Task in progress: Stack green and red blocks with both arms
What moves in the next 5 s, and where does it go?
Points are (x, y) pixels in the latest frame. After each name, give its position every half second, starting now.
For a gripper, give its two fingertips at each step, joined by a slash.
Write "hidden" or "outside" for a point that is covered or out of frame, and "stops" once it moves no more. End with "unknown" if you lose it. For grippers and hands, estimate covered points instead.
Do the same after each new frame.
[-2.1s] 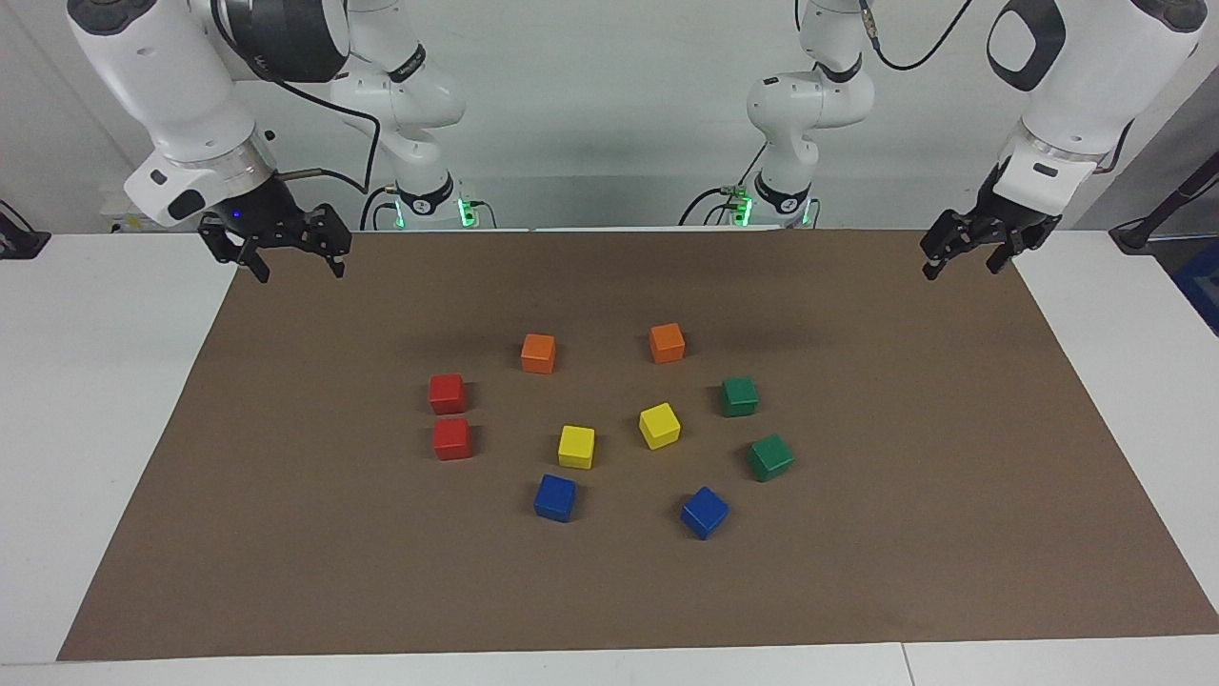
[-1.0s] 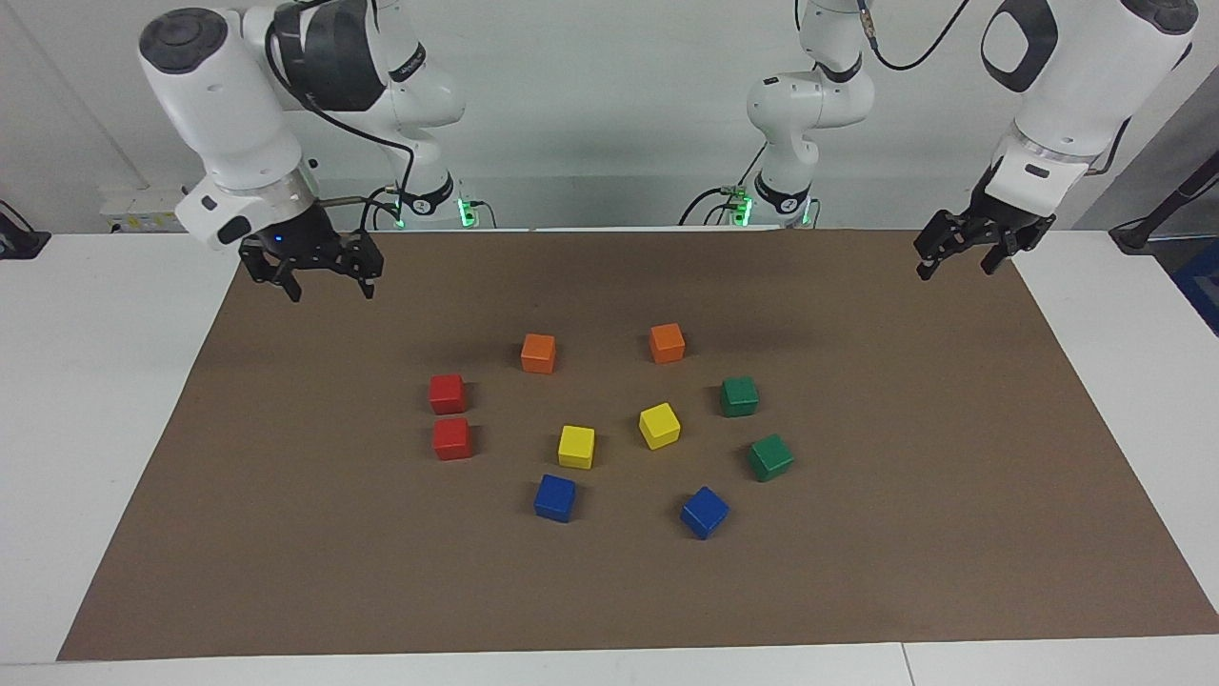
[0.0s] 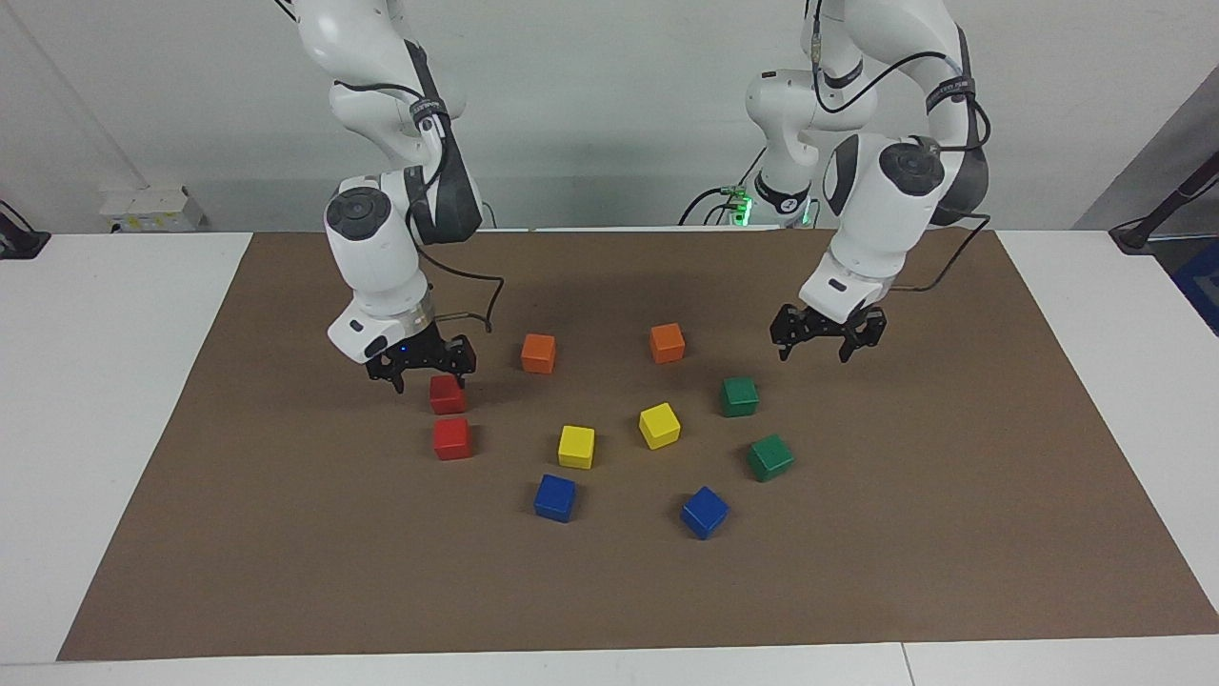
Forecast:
red block: (448, 393) (448, 393) (448, 393) (448, 393) (448, 393) (445, 394) (383, 402) (319, 417) (316, 428) (322, 434) (324, 435)
green block: (739, 396) (739, 396) (739, 396) (739, 396) (739, 396) (755, 400) (874, 386) (959, 373) (961, 383) (954, 393) (952, 393)
robot's left gripper: (789, 355)/(844, 356) (736, 388)/(788, 389) (716, 397)/(766, 399) (716, 399)/(765, 400) (722, 406)/(751, 407) (757, 407)/(786, 405) (899, 389)/(928, 386) (955, 380)/(983, 377) (943, 397)/(970, 394) (940, 402)/(967, 400) (945, 396)/(996, 397)
robot's right gripper: (400, 389)/(456, 385) (408, 390)/(463, 386) (414, 384)/(466, 381) (419, 382)/(471, 378) (421, 383)/(469, 379) (431, 385)/(461, 383) (349, 394)/(383, 391) (293, 408)/(327, 405) (302, 419)/(336, 416) (307, 421)/(339, 418) (311, 423)/(343, 421)

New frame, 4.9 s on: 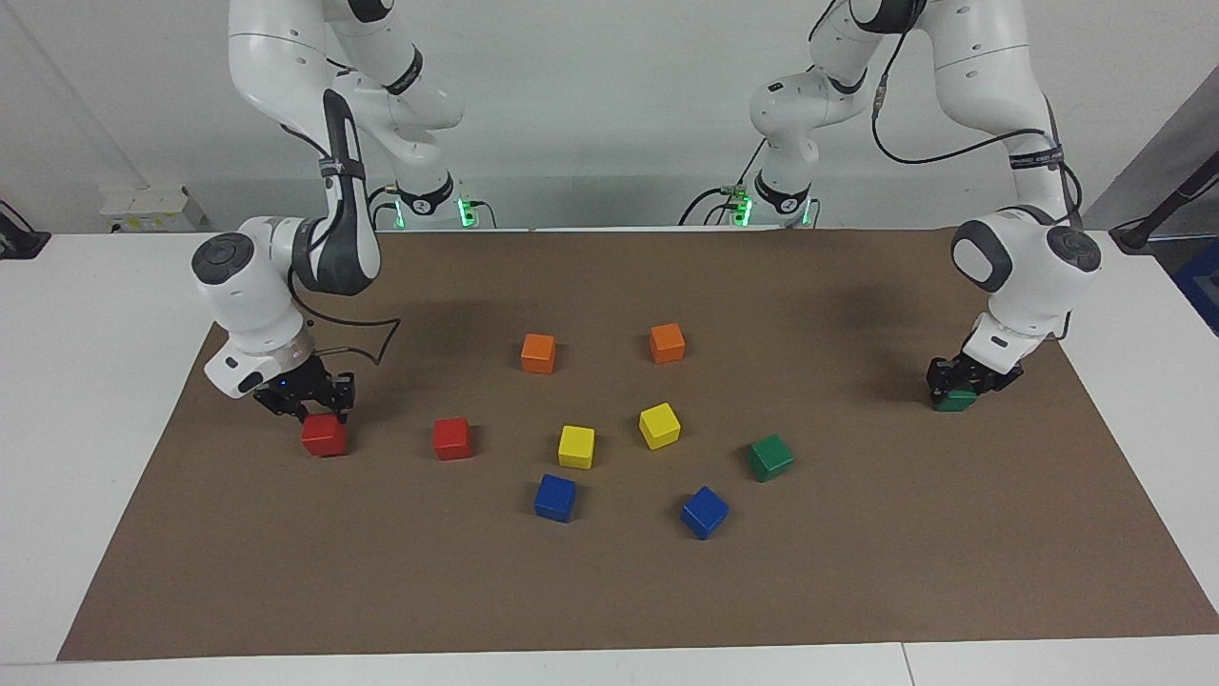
red block: (451, 438) (451, 438) (451, 438) (451, 438) (451, 438) (451, 438) (451, 438) (446, 439) (382, 429) (305, 420) (310, 425)
green block: (769, 457) (769, 457) (769, 457) (769, 457) (771, 457) (785, 456) (841, 445) (915, 411) (968, 379) stops
robot's left gripper: (939, 398)/(979, 398) (898, 409)/(951, 405) (790, 431)/(836, 413) (767, 469)/(808, 445) (762, 479)/(800, 454) (767, 476)/(791, 462) (821, 470)/(844, 455) (936, 404)/(967, 399) (957, 383)/(989, 385) stops
robot's right gripper: (310, 423)/(342, 420) (311, 423)/(343, 421) (291, 422)/(348, 418) (373, 411)/(434, 408) (411, 425)/(467, 421) (415, 425)/(469, 421) (427, 431)/(477, 427) (422, 432)/(454, 430) (325, 411)/(360, 409) (292, 416)/(327, 414) (300, 419)/(334, 417)

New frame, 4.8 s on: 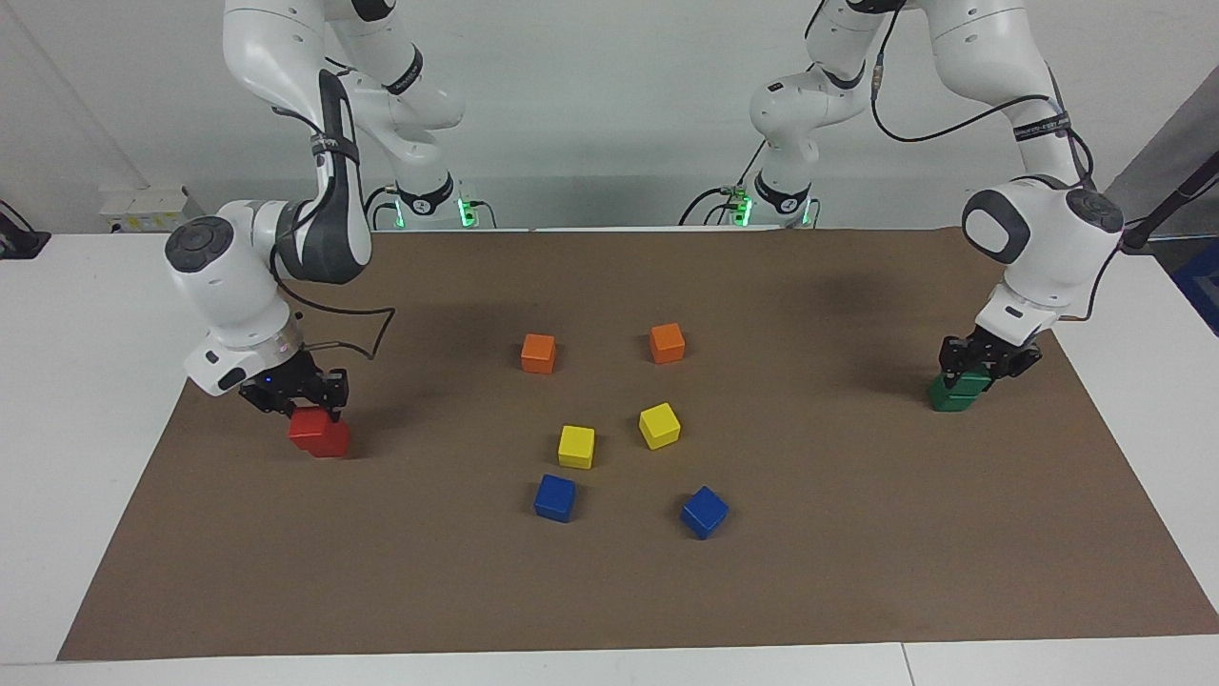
robot's left gripper: (953, 385)/(984, 387) (954, 385)/(984, 387) (947, 382)/(996, 384) (956, 380)/(1010, 383) (988, 355)/(1046, 357) (980, 304)/(1032, 297) (961, 277)/(1013, 267) (939, 274)/(993, 266) (944, 261)/(1003, 252) stops
robot's right gripper: (298, 420)/(332, 418) (299, 420)/(332, 418) (297, 417)/(330, 416) (296, 415)/(329, 414) (297, 415)/(330, 414) (298, 415)/(331, 414) (283, 413)/(340, 411) (288, 401)/(348, 399) (281, 327)/(348, 325) (260, 300)/(330, 298) (244, 280)/(316, 279)

